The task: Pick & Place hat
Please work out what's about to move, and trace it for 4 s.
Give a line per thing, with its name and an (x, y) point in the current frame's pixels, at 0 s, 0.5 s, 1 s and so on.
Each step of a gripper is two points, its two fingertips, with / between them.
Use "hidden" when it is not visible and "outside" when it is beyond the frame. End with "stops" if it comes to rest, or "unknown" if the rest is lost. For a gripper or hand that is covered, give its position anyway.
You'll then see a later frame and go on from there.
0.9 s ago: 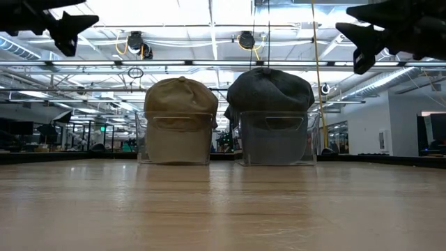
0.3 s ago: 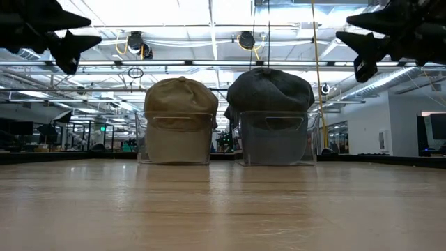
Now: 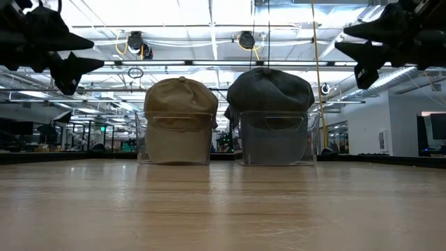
robot's left gripper: (103, 61)/(92, 42) (106, 58)/(95, 42) (117, 81)/(113, 68) (118, 93)/(115, 82) stops
robot's right gripper: (341, 47)/(334, 58) (333, 70)/(330, 79) (335, 113)/(339, 120) stops

